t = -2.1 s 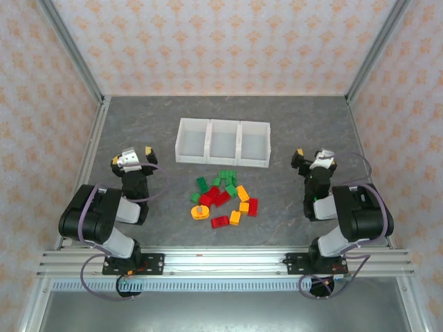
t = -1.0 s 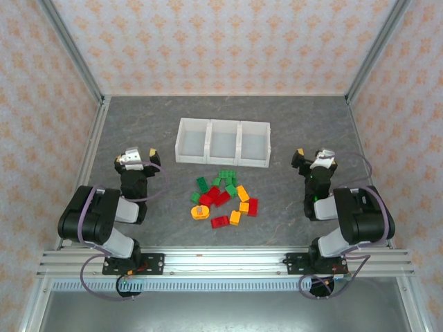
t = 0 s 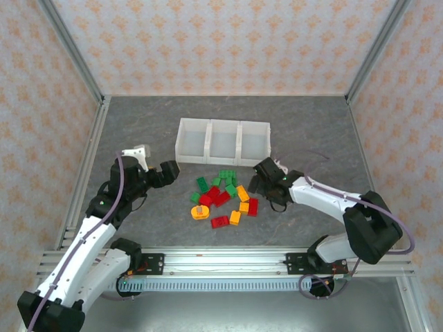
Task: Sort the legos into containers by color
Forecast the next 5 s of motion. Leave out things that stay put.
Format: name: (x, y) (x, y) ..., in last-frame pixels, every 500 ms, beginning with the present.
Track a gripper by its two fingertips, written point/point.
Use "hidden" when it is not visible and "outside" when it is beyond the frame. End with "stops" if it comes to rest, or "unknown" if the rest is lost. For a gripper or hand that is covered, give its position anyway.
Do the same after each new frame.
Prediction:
red rectangular brick: (253, 207) (253, 207) (256, 206) (265, 213) (268, 215) (268, 216) (267, 216) (267, 216) (264, 199) (260, 177) (257, 156)
small square yellow brick: (244, 207) (244, 207) (243, 210) (245, 214) stops
robot's right gripper: (255, 187)/(275, 195) (252, 195)/(270, 201) (245, 200)/(261, 203) (257, 207)/(273, 209) (260, 208)/(272, 208) (255, 207)/(273, 208) (259, 208)/(273, 209) (263, 208)/(270, 208) (254, 164)/(260, 165) (256, 135)/(261, 136) (244, 131)/(264, 135)

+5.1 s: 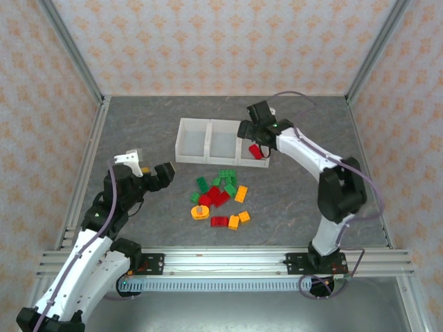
small square yellow brick: (244, 217) (244, 217) (244, 217) (244, 217) (247, 219) (250, 220) hidden (224, 136) (219, 149) (224, 151) (224, 151)
robot's left gripper: (148, 169)/(170, 164) (147, 168)/(169, 164) (150, 168)/(170, 166) (151, 169)/(171, 167) (152, 169)/(173, 167) (153, 169)/(173, 168) (149, 168)/(170, 167) (148, 168)/(170, 168) (146, 169)/(167, 172) stops
robot's right gripper: (244, 132)/(265, 137) (242, 172)/(260, 177) (239, 201)/(257, 203) (237, 211)/(254, 211) (241, 212)/(253, 212) (245, 211)/(252, 211) (238, 152)/(245, 153) (219, 130)/(227, 130) (210, 131)/(231, 131) (222, 152)/(248, 155) (220, 206)/(244, 213)

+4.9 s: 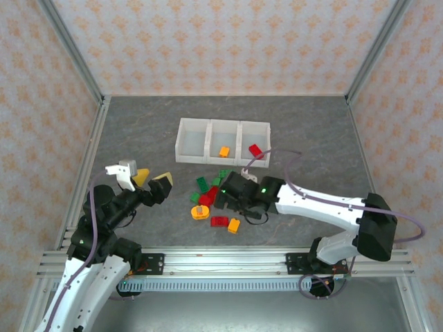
curved yellow brick: (233, 225) (233, 226) (233, 226) (234, 228) (238, 228) hidden hidden (219, 133) hidden hidden (219, 135)
robot's right gripper: (221, 202)/(247, 208) (228, 217)/(246, 222) (228, 222)/(241, 225) (231, 221)/(240, 223) (236, 220)/(243, 221) (225, 149)/(234, 151) (222, 127)/(229, 128) (213, 128)/(231, 127) (208, 170)/(225, 151) (230, 216)/(232, 191) (224, 223)/(224, 200)

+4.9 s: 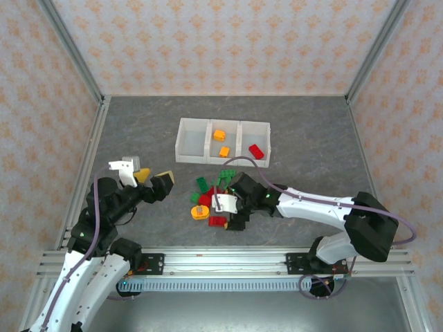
red arch brick: (217, 221) (217, 221) (216, 221) (220, 202) (241, 145) hidden (246, 154) stops
robot's left gripper: (149, 170)/(171, 172) (153, 170)/(175, 172) (154, 171)/(175, 172) (152, 171)/(174, 172) (169, 178)/(190, 183) (167, 177)/(188, 182) (172, 182)/(194, 184) (185, 198)/(210, 199) (186, 207)/(211, 205) (193, 212)/(212, 211) (194, 211)/(208, 210)
robot's right gripper: (227, 223)/(226, 199) (224, 229)/(222, 209) (220, 226)/(219, 217) (220, 210)/(221, 204) (239, 146)/(244, 143) (246, 137)/(251, 136) (241, 139)/(262, 136) (266, 145)/(291, 144) (272, 153)/(297, 153) (272, 157)/(297, 157) (272, 158)/(297, 158)

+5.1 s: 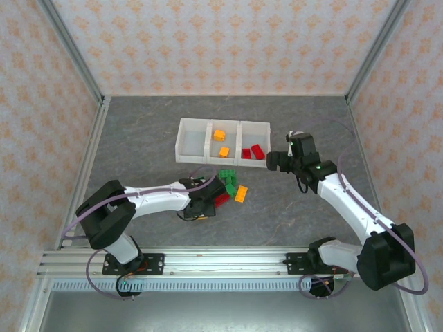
oval yellow printed brick: (200, 212) hidden hidden hidden (228, 133) (230, 142) stops
robot's left gripper: (194, 211)/(208, 210) (206, 179)/(221, 177) (209, 143)/(224, 143) (217, 129)/(231, 128) (220, 128)/(237, 126) (207, 121)/(232, 119) (213, 155)/(238, 161) (238, 174)/(255, 181) (238, 186)/(253, 191) stops
robot's right gripper: (273, 158)/(298, 158) (283, 152)/(309, 154) (298, 147)/(326, 153) (307, 149)/(336, 156) (311, 151)/(341, 158) (305, 152)/(333, 159) (297, 151)/(322, 161) (307, 151)/(330, 166) (306, 157)/(329, 171) stops

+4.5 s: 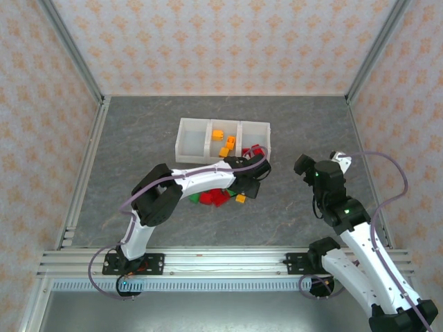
red rectangular brick: (221, 199) (220, 200) (219, 201) (217, 203) stops
small red brick: (215, 191) (214, 191) (213, 192) (211, 193) (209, 193) (208, 192) stops
light green brick: (231, 190) (230, 190) (228, 191) (225, 191) (221, 191) (218, 191) (215, 191) stops
robot's left gripper: (238, 187)/(251, 191) (237, 185)/(251, 190) (238, 187)/(251, 192) (237, 189)/(250, 193) (234, 190)/(250, 195) (230, 191)/(248, 197) (226, 196)/(246, 200) (231, 198)/(244, 201) (231, 192)/(244, 195) (221, 145)/(234, 147) (208, 131)/(221, 132)

